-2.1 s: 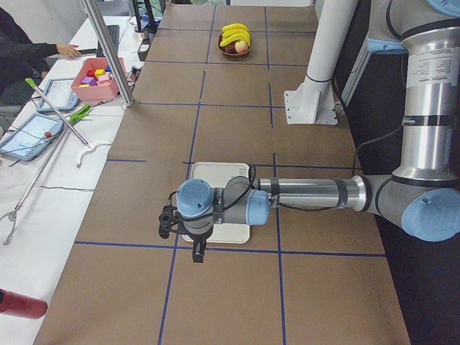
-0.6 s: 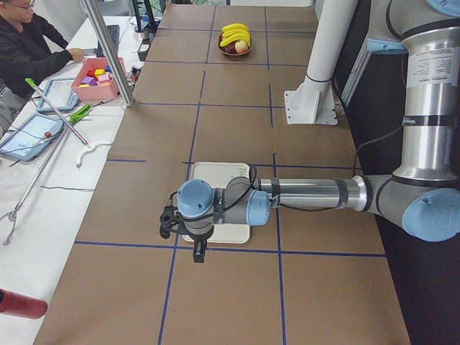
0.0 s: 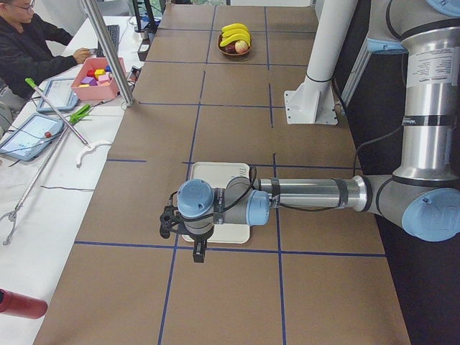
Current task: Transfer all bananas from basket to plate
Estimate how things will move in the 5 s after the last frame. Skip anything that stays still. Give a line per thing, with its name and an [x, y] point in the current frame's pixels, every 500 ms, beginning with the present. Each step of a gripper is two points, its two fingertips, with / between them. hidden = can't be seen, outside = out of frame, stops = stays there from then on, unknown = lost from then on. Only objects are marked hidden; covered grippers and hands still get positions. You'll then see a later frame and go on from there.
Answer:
yellow banana: [236, 33] [236, 33] [236, 33] [236, 33] [236, 33] [236, 33] [236, 33] [236, 32] [234, 29] [232, 25] [227, 31]
robot's left gripper: [201, 255]/[205, 228] [200, 254]/[204, 227] [199, 254]/[204, 227] [199, 253]/[203, 226] [198, 253]/[203, 226] [198, 253]/[203, 226] [198, 253]/[203, 226] [198, 253]/[203, 226] [198, 253]/[203, 226] [197, 250]/[202, 223] [189, 236]/[194, 211]
robot's right gripper: outside outside [225, 3]/outside [233, 19]/[233, 15] [239, 30]/[238, 25] [242, 35]/[241, 30] [242, 36]/[241, 31] [242, 37]/[241, 32] [242, 37]/[241, 35] [240, 24]/[240, 22] [231, 28]/[231, 27]

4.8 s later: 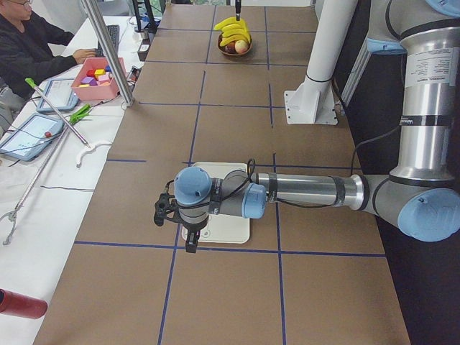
yellow banana: [231, 23] [222, 42] [219, 57] [226, 65] [230, 70] [232, 73] [232, 73] [232, 73] [223, 89] [210, 113] [211, 146]
robot's left gripper: [193, 246]/[199, 219] [186, 212]/[189, 188] [188, 150]/[185, 129] [205, 89]/[197, 71] [217, 79]/[210, 61] [223, 80]/[216, 63] [223, 78]/[218, 65] [222, 76]/[220, 70] [221, 80]/[218, 74] [202, 114]/[200, 108] [198, 171]/[196, 165]
robot's right gripper: [238, 20]/[237, 20] [225, 44]/[225, 42] [225, 54]/[225, 54] [232, 61]/[233, 62] [240, 71]/[239, 71] [240, 71]/[240, 72] [240, 71]/[239, 72] [240, 71]/[240, 72] [240, 66]/[239, 69] [230, 56]/[230, 56] [231, 47]/[230, 43]

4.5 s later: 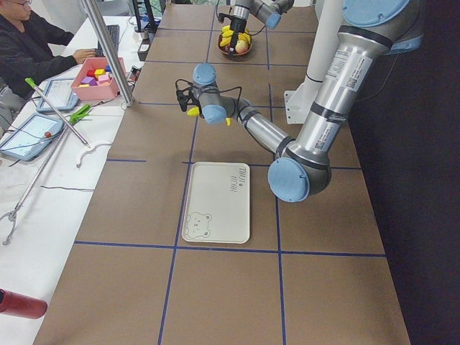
yellow banana: [210, 113] [211, 147] [211, 181] [212, 215] [212, 218] stops
robot's left gripper: [202, 115]/[200, 109] [198, 171]/[196, 165] [199, 206]/[197, 200] [201, 219]/[199, 213] [198, 225]/[193, 207] [200, 212]/[197, 193] [200, 206]/[197, 186] stops
robot's right gripper: [230, 56]/[230, 56] [231, 47]/[230, 43] [232, 44]/[231, 38] [232, 43]/[231, 37] [230, 37]/[229, 32] [232, 24]/[230, 18] [242, 17]/[239, 11] [244, 20]/[242, 14] [245, 26]/[243, 20] [245, 28]/[242, 22] [244, 30]/[241, 24]

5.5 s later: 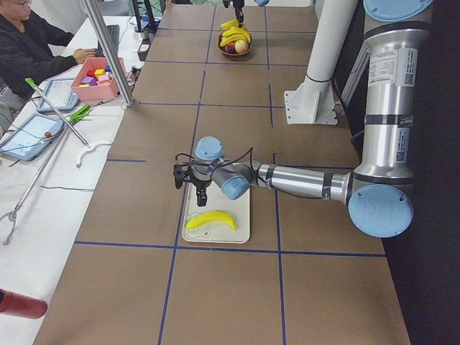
yellow banana: [234, 25] [232, 9] [233, 23] [233, 43] [234, 61] [236, 64] [237, 67] [239, 70] [239, 71] [239, 71] [232, 101]
robot's left gripper: [199, 204]/[197, 184] [199, 203]/[197, 183] [196, 183]/[192, 164] [201, 132]/[193, 115] [210, 99]/[203, 81] [222, 80]/[216, 62] [230, 76]/[225, 58] [234, 75]/[229, 58] [234, 71]/[232, 63] [233, 71]/[232, 64] [219, 91]/[217, 84]
robot's right gripper: [241, 26]/[239, 23] [239, 10]/[238, 8] [226, 9]/[226, 8] [224, 38]/[225, 37] [243, 65]/[243, 64] [248, 72]/[248, 71] [248, 72]/[248, 71] [248, 72]/[248, 71] [248, 72]/[248, 71] [248, 68]/[247, 66] [246, 54]/[245, 54]

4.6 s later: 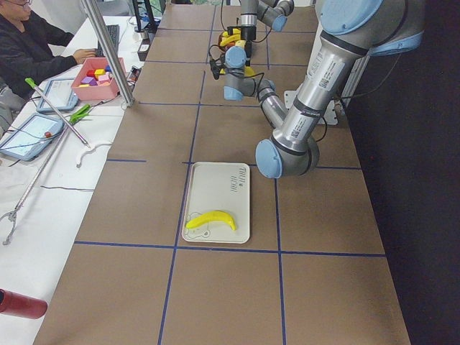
yellow banana: [239, 71] [229, 114] [219, 157] [215, 188] [217, 199] stops
robot's left gripper: [231, 73]/[229, 66] [212, 102]/[210, 96] [206, 158]/[205, 151] [205, 193]/[205, 186] [210, 201]/[209, 189] [211, 197]/[210, 179] [215, 174]/[214, 156] [214, 168]/[213, 150] stops
robot's right gripper: [247, 65]/[247, 64] [243, 50]/[243, 50] [230, 42]/[230, 40] [226, 38]/[225, 32] [224, 34]/[223, 27] [225, 30]/[223, 23] [232, 27]/[230, 20] [238, 24]/[237, 20] [241, 26]/[240, 23] [243, 30]/[242, 27] [245, 33]/[244, 30]

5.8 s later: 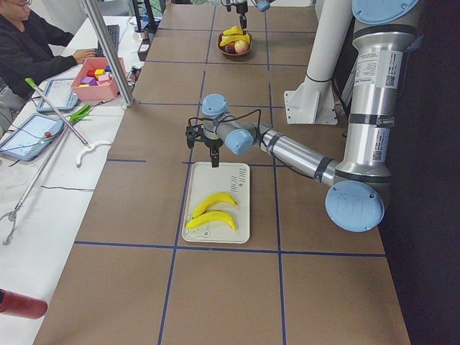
yellow banana: [237, 33] [232, 30] [226, 27] [220, 24] [222, 38] [224, 55] [226, 70] [228, 75] stops
robot's left gripper: [214, 166]/[213, 149] [214, 166]/[212, 148] [214, 165]/[212, 147] [211, 145]/[208, 127] [214, 113]/[211, 95] [215, 93]/[212, 74] [221, 82]/[219, 64] [223, 80]/[221, 63] [223, 77]/[222, 68] [223, 76]/[222, 70] [217, 80]/[216, 74]
robot's right gripper: [245, 34]/[244, 33] [245, 28]/[244, 27] [244, 16]/[243, 17] [230, 24]/[229, 24] [225, 54]/[226, 54] [237, 76]/[237, 76] [239, 78]/[239, 79] [240, 79]/[239, 79] [241, 77]/[240, 77] [241, 74]/[240, 74] [239, 66]/[238, 67]

